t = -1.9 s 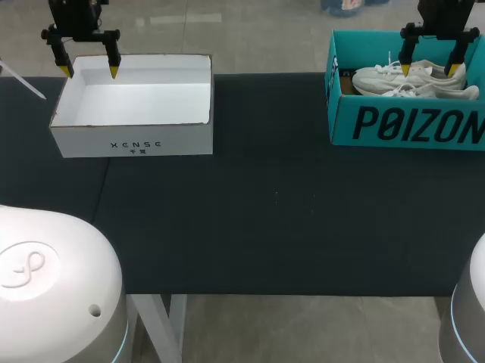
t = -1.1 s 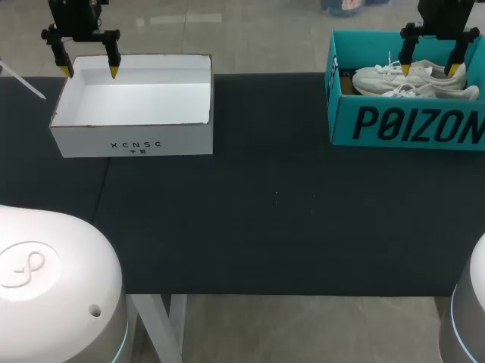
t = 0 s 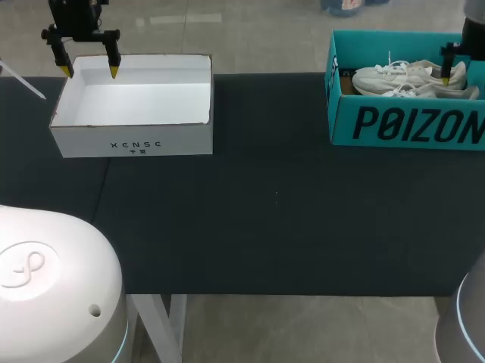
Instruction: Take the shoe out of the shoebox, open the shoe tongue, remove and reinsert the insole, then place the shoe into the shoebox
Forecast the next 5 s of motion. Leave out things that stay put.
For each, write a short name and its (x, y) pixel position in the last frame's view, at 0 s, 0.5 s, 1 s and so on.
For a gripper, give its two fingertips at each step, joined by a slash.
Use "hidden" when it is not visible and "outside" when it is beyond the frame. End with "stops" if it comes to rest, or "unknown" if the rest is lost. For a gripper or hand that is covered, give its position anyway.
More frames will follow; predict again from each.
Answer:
white sneaker: (417, 103) (417, 103) (415, 102) (416, 95) (422, 73) (418, 55) (393, 75) (355, 123) (318, 164) (303, 189) (297, 197)
blue insole: hidden hidden hidden hidden hidden hidden hidden hidden (311, 177) (304, 193) (298, 200)
robot's right gripper: (447, 86)/(483, 89) (453, 95)/outside (452, 109)/(479, 110) (471, 103)/(476, 103) (483, 77)/outside outside (458, 78)/(464, 78) (423, 119)/(429, 119) (384, 156)/(389, 156) (370, 187)/(375, 187) (358, 193)/(364, 193)

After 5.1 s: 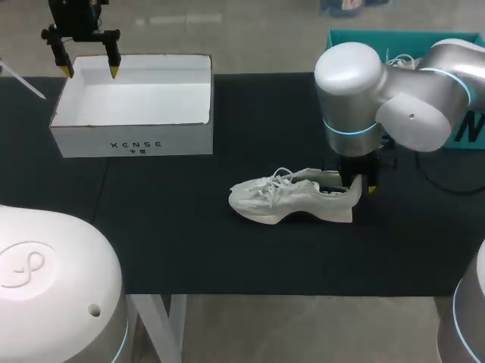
robot's right gripper: (355, 190)/(367, 190) (349, 158)/(387, 151) (364, 161)/(391, 147) (375, 160)/(384, 140) (392, 157)/(385, 131) (393, 164)/(385, 135) (383, 192)/(375, 161) (361, 205)/(355, 175) (344, 211)/(340, 182) (337, 215)/(333, 189) (338, 214)/(334, 188)

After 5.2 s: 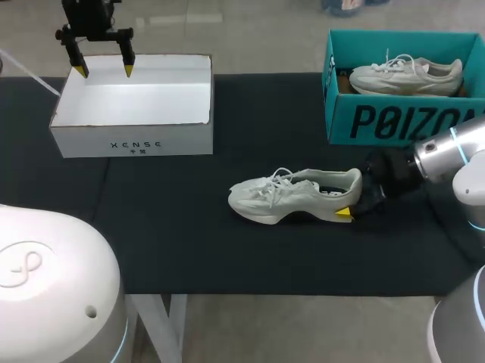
robot's left gripper: (91, 76)/(129, 75) (151, 88)/(189, 88) (180, 109)/(220, 110) (183, 110)/(223, 111) (234, 134)/(274, 134) (271, 157)/(311, 160) (288, 169)/(325, 176) (292, 175)/(328, 185) (280, 175)/(315, 186) (282, 171)/(301, 175) (283, 176)/(283, 176)

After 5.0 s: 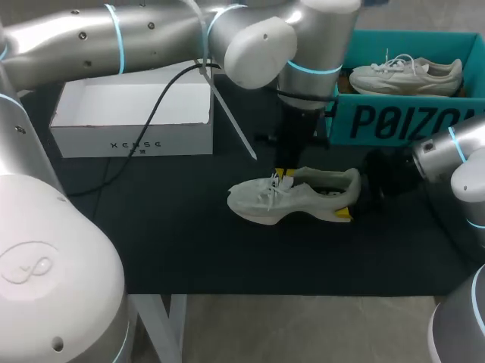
robot's left gripper: (283, 176)/(283, 176) (250, 180)/(251, 180) (234, 204)/(243, 204) (236, 175)/(273, 176) (235, 156)/(273, 167) (258, 145)/(281, 161) (286, 146)/(287, 149) (301, 152)/(301, 152) (314, 170)/(314, 170) (321, 178)/(321, 178) (323, 190)/(323, 190)

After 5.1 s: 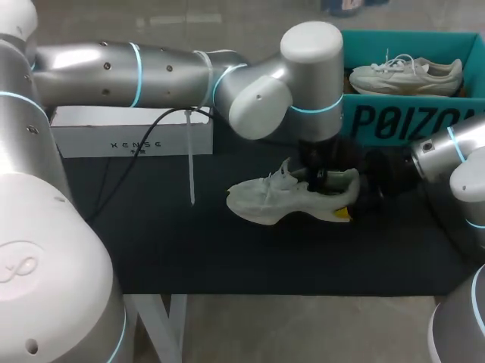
blue insole: (293, 200) (293, 200) (293, 200) (294, 200) (294, 198) (294, 197) (296, 193) (298, 184) (300, 175) (307, 161) (318, 146)
robot's left gripper: (321, 192)/(321, 192) (311, 199)/(311, 199) (305, 203)/(304, 210) (305, 200)/(304, 212) (303, 188)/(303, 206) (303, 200)/(303, 202) (307, 199)/(307, 200) (302, 188)/(302, 189) (301, 170)/(301, 170) (314, 157)/(314, 158) (343, 128)/(343, 129)

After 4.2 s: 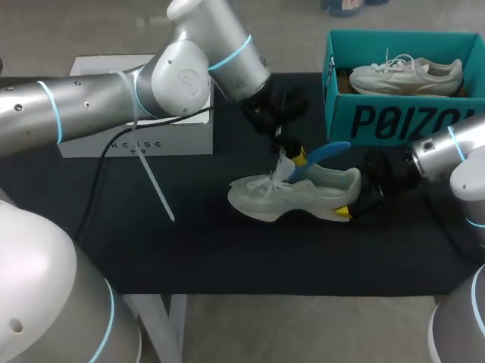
blue insole: (301, 171) (312, 155) (323, 139) (333, 123) (349, 126) (356, 133) (350, 143) (337, 148) (326, 157) (316, 174) (309, 182)
robot's left gripper: (304, 163)/(304, 164) (326, 148)/(326, 148) (340, 115)/(339, 115) (333, 112)/(333, 113) (345, 111)/(345, 112) (356, 117)/(355, 118) (345, 132)/(345, 133) (329, 135)/(328, 136) (315, 141)/(315, 141) (304, 165)/(304, 165) (297, 171)/(297, 171)
robot's right gripper: (335, 214)/(331, 188) (335, 214)/(330, 188) (335, 214)/(330, 188) (335, 214)/(330, 188) (335, 214)/(330, 188) (335, 214)/(330, 188) (340, 205)/(334, 176) (346, 196)/(339, 167) (347, 185)/(339, 156) (348, 186)/(339, 156) (343, 178)/(339, 147)

